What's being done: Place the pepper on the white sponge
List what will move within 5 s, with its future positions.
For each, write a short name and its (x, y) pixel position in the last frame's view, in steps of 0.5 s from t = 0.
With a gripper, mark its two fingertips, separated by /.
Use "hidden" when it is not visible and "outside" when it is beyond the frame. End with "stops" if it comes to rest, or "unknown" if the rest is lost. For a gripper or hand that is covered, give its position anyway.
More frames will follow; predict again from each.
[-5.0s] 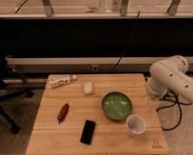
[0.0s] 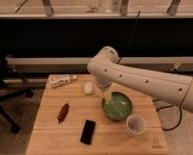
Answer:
robot's right gripper: (108, 101)/(97, 83) (103, 100)/(91, 83) (98, 99)/(85, 83) (93, 99)/(79, 84) (87, 100)/(72, 85) (80, 102)/(66, 87) (76, 105)/(62, 90) (74, 107)/(61, 91) (73, 108)/(60, 93) (72, 110)/(59, 94) (71, 111)/(59, 95)

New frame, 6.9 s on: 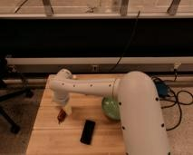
dark red pepper: (63, 113) (63, 112) (63, 110) (63, 109) (63, 108) (63, 106) (63, 105) (66, 101) (69, 97) (72, 92) (75, 88)
robot's right gripper: (68, 115)/(53, 104) (67, 117)/(51, 107) (67, 118)/(52, 110) (62, 115)/(57, 113) (61, 112)/(60, 112) (61, 110)/(60, 109) (63, 107)/(62, 107) (65, 103)/(64, 103) (69, 98)/(67, 97) (72, 92)/(71, 92) (75, 88)/(74, 88)

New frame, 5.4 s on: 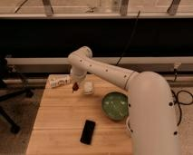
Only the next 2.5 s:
dark red pepper: (77, 84) (78, 85) (81, 88) (82, 88) stops
robot's right gripper: (77, 87)/(76, 86) (78, 87)/(77, 87) (80, 91)/(79, 90) (86, 93)/(79, 88) (91, 95)/(78, 85) (92, 94)/(79, 83)

